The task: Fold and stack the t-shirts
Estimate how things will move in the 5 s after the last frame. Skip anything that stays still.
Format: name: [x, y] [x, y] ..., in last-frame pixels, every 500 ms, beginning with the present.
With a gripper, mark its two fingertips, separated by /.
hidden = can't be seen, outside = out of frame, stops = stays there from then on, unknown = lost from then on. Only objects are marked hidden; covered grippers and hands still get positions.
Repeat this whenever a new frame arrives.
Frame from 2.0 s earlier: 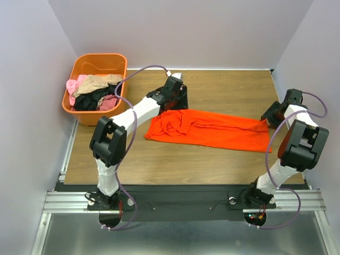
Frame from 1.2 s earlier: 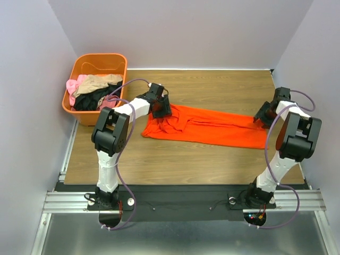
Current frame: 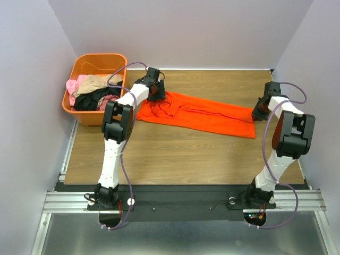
orange t-shirt: [195, 114] [195, 115] [195, 115] [195, 115] [195, 115] [192, 117] [191, 118] [192, 118] [193, 119] [192, 120] [191, 122]
robot's left gripper: [154, 100]/[164, 98] [154, 100]/[164, 98] [154, 100]/[164, 98] [154, 99]/[164, 98] [157, 92]/[166, 91] [157, 85]/[166, 83] [151, 102]/[160, 99] [153, 100]/[162, 98] [165, 92]/[174, 91] [174, 88]/[183, 86] [169, 79]/[177, 77]
robot's right gripper: [255, 119]/[255, 120] [255, 121]/[255, 122] [243, 102]/[247, 103] [233, 116]/[237, 118] [229, 123]/[234, 125] [222, 125]/[230, 128] [220, 120]/[229, 122] [219, 128]/[227, 129] [208, 135]/[216, 136] [195, 144]/[204, 144] [200, 144]/[209, 145]

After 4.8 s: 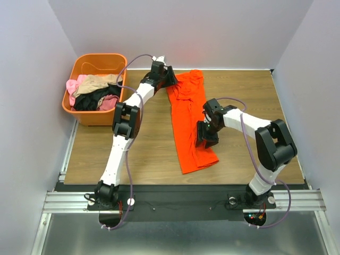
robot's left gripper: [170, 82]/[178, 80] [172, 82]/[182, 82] [168, 136]/[177, 137] [171, 142]/[181, 143] [177, 157]/[186, 159] [172, 166]/[182, 168] [176, 168]/[187, 170] [183, 171]/[183, 171] stops
robot's right gripper: [196, 147]/[205, 148] [207, 151]/[217, 151] [211, 160]/[220, 161] [214, 164]/[217, 164] [214, 163]/[214, 163] [213, 163]/[213, 163] [213, 163]/[213, 163] [214, 160]/[214, 160] [217, 161]/[224, 162] [211, 156]/[218, 157] [210, 164]/[218, 164]

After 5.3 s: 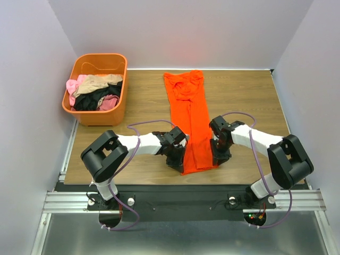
orange t-shirt: [191, 122] [191, 122] [191, 123] [191, 124] [191, 124] [189, 126] [189, 126] [188, 116] [188, 110] [189, 107] [188, 106]
robot's left gripper: [182, 172]/[182, 172] [182, 172]/[182, 172] [181, 174]/[181, 174] [181, 174]/[181, 174] [181, 174]/[181, 174] [178, 176]/[178, 176] [180, 172]/[180, 172] [177, 144]/[177, 144] [174, 118]/[174, 118] [173, 110]/[173, 110] [164, 97]/[176, 95]
robot's right gripper: [213, 164]/[218, 164] [218, 164]/[219, 164] [220, 165]/[221, 165] [215, 165]/[224, 166] [215, 169]/[221, 169] [215, 170]/[215, 170] [216, 171]/[216, 171] [208, 146]/[208, 146] [203, 118]/[203, 118] [202, 109]/[202, 109] [199, 101]/[208, 102]

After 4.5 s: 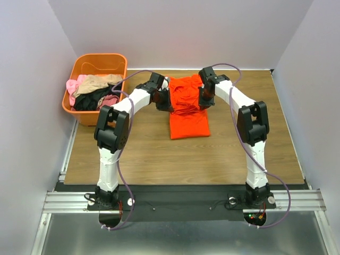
robot's left gripper: [173, 110]/[173, 110] [164, 98]/[176, 96] [176, 111]/[188, 113] [188, 120]/[199, 124] [187, 125]/[198, 129] [187, 130]/[198, 134] [183, 117]/[196, 122] [167, 136]/[181, 137] [165, 137]/[179, 135] [164, 142]/[178, 141] [164, 145]/[175, 144]
robot's right gripper: [202, 109]/[202, 109] [200, 102]/[208, 102] [192, 98]/[200, 99] [187, 106]/[195, 107] [186, 111]/[193, 112] [188, 96]/[195, 98] [198, 107]/[208, 108] [206, 141]/[216, 143] [203, 139]/[212, 141] [206, 141]/[207, 141] [206, 141]/[207, 141]

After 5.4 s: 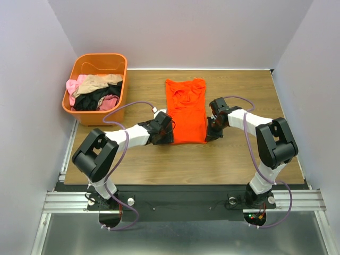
orange t-shirt: [187, 112] [186, 112] [187, 116] [190, 124] [191, 131] [192, 126] [191, 122] [190, 119] [188, 117] stops
robot's left gripper: [163, 142]/[173, 141] [170, 140]/[171, 140] [173, 143]/[173, 143] [178, 156]/[178, 156] [183, 154]/[183, 154] [179, 141]/[179, 141] [176, 129]/[176, 129] [172, 122]/[172, 122] [170, 117]/[170, 117] [163, 112]/[169, 109] [152, 96]/[167, 91]
robot's right gripper: [206, 141]/[207, 141] [206, 141]/[206, 141] [208, 143]/[208, 143] [214, 150]/[214, 150] [212, 137]/[212, 137] [206, 119]/[206, 119] [201, 105]/[201, 105] [196, 97]/[196, 97] [195, 95]/[195, 95] [192, 92]/[195, 93] [205, 80]/[218, 85]

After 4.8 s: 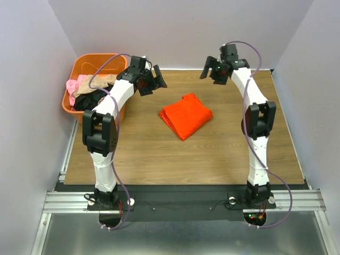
orange t-shirt: [186, 116] [186, 116] [186, 116] [187, 116] [186, 118] [204, 105] [239, 96] [249, 91] [253, 89] [257, 89] [257, 89]
robot's left gripper: [153, 92]/[167, 86] [158, 120]/[172, 115] [163, 120]/[176, 114] [167, 122]/[180, 116] [169, 121]/[182, 116] [168, 121]/[181, 116] [164, 123]/[178, 118] [162, 127]/[176, 122] [161, 128]/[176, 122] [160, 126]/[175, 121] [153, 112]/[169, 107]
robot's right gripper: [200, 78]/[212, 82] [201, 90]/[211, 94] [199, 103]/[207, 106] [190, 110]/[198, 113] [189, 117]/[190, 117] [209, 106]/[210, 106] [250, 96]/[251, 96] [259, 92]/[259, 92] [263, 91]/[264, 91] [261, 89]/[276, 91] [267, 84]/[285, 87]

